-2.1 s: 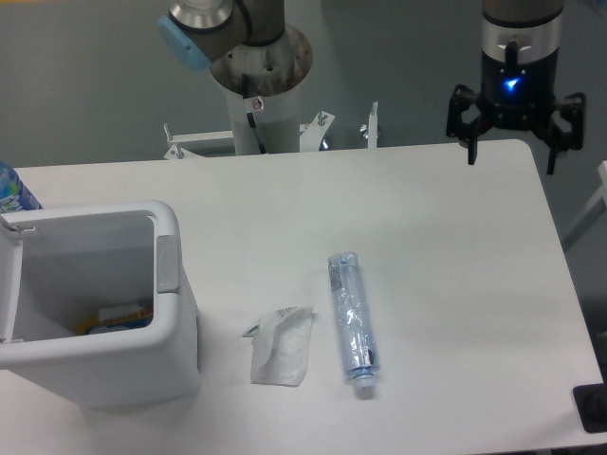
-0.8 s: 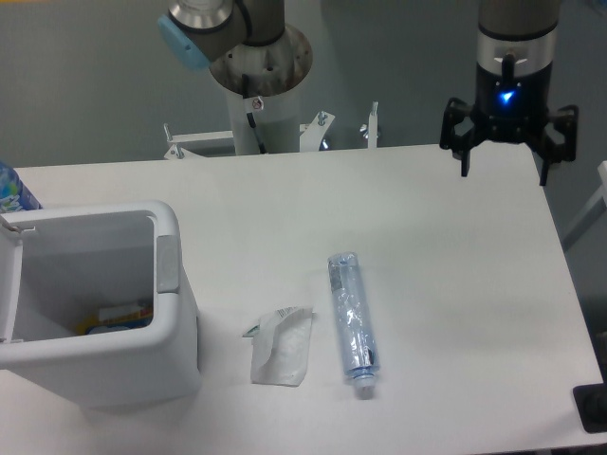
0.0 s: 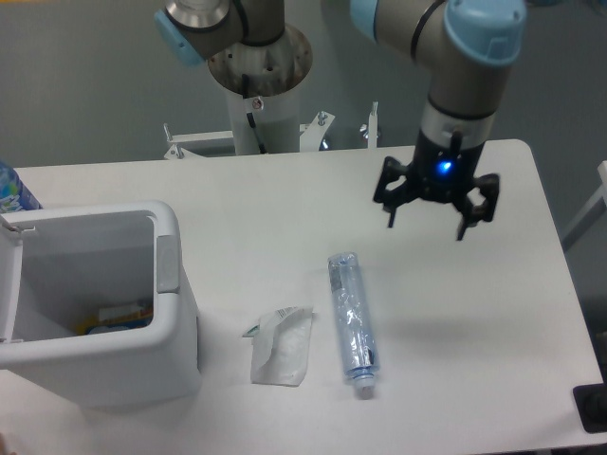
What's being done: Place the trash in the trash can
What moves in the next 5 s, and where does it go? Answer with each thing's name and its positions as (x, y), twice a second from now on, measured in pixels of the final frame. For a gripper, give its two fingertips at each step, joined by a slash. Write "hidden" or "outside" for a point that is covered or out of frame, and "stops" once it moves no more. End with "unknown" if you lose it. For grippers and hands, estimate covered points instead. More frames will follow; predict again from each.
white plastic wrapper: (281, 346) (281, 346) (281, 346) (281, 346) (281, 346) (282, 347) (288, 353) (298, 368) (314, 403) (274, 363) (183, 305)
gripper: (454, 237)/(391, 226) (411, 274)/(353, 261) (361, 319)/(308, 301) (324, 343)/(273, 323) (303, 351)/(255, 329) (290, 358)/(250, 340) (270, 354)/(270, 354) (277, 365)/(277, 365) (290, 398)/(290, 398) (293, 375)/(293, 375) (154, 291)/(154, 291)

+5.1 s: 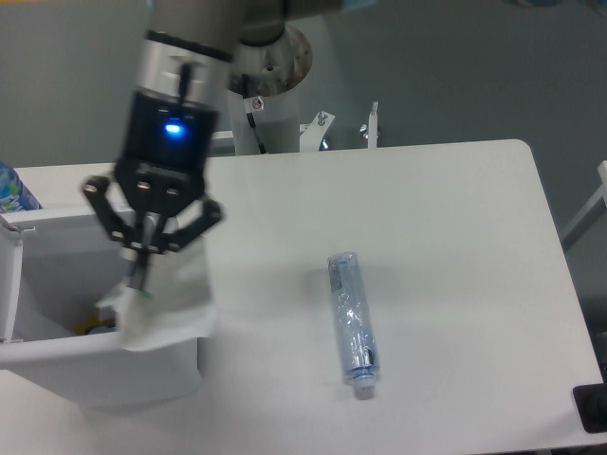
white plastic wrapper: (166, 296) (116, 293) (88, 296) (100, 310) (115, 319) (127, 321) stops
gripper: (138, 283)/(138, 283) (64, 283)/(64, 283) (47, 284)/(47, 284) (70, 286)/(23, 271) (134, 292)/(55, 272) (239, 296)/(158, 286) (364, 309)/(291, 313) (435, 321)/(368, 328) (456, 341)/(393, 350) (444, 360)/(386, 368) (414, 385)/(359, 390)

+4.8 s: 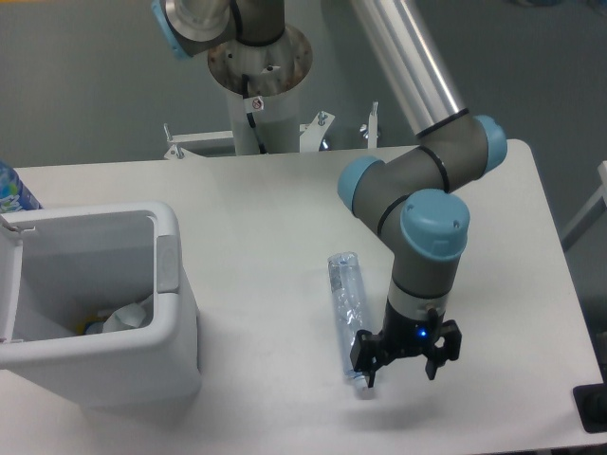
clear plastic bottle: (353, 322) (353, 322) (353, 322) (353, 322) (353, 322) (356, 323) (362, 323) (361, 329) (360, 334) (335, 302) (226, 279)
gripper: (426, 377)/(370, 384) (403, 386)/(349, 392) (393, 388)/(340, 393) (388, 388)/(347, 393) (377, 391)/(358, 393) (378, 392)/(360, 394) (391, 396)/(372, 398) (396, 399)/(375, 401) (403, 412)/(378, 415) (396, 363)/(363, 364) (225, 333)/(187, 330)

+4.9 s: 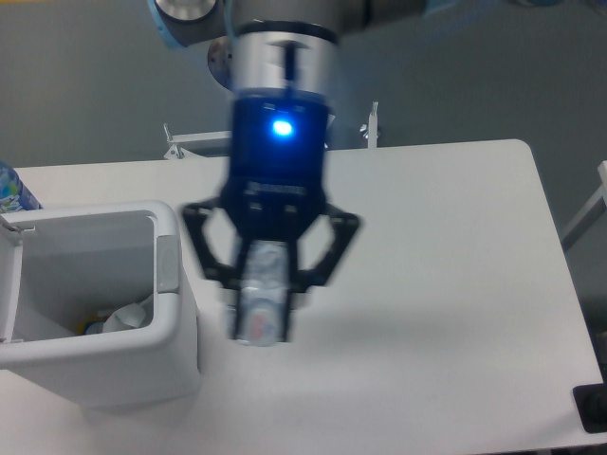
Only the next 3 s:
white plastic wrapper: (127, 321) (127, 321) (127, 321) (122, 322) (105, 323) stops
clear plastic bottle: (263, 282) (99, 269) (83, 287) (74, 299) (88, 290) stops
gripper: (287, 339)/(250, 338) (77, 329)/(39, 321) (15, 367)/outside (57, 365)/outside (133, 358)/(35, 338) (333, 343)/(238, 343) (482, 288)/(392, 298)

